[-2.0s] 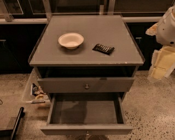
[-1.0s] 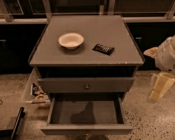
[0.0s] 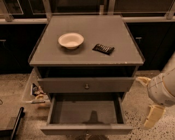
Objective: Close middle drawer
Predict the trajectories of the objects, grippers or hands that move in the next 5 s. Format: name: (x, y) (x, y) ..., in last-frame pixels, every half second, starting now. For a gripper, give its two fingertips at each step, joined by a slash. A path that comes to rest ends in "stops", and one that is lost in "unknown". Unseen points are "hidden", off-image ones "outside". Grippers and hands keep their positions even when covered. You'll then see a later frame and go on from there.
robot gripper: (136, 79)/(144, 129) (126, 93)/(130, 133) (112, 113)/(112, 131) (110, 123)/(110, 127) (110, 125)/(110, 127) (107, 128)/(108, 130) (105, 131)/(105, 133) (104, 132)/(104, 134) (104, 133)/(104, 135) (104, 132)/(104, 137) (104, 130)/(105, 139)

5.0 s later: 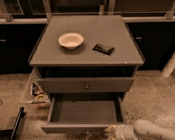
gray middle drawer: (87, 113) (87, 107) (87, 101) (87, 100) stops
robot gripper: (104, 130)/(105, 139) (106, 122)/(105, 138) (105, 118)/(104, 131) (105, 112)/(105, 115) (105, 105)/(106, 107) (107, 105)/(106, 110) (108, 106)/(107, 113) (107, 113)/(107, 115) (104, 113)/(104, 115) (102, 111)/(102, 114) (102, 110)/(102, 117)

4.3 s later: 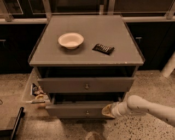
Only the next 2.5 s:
gray middle drawer: (87, 100) (87, 100) (87, 99) (87, 96) (87, 94) (87, 94)
robot gripper: (102, 111)/(102, 113) (102, 110)/(102, 116) (102, 109)/(102, 119) (103, 104)/(104, 124) (105, 99)/(105, 127) (108, 102)/(111, 133)

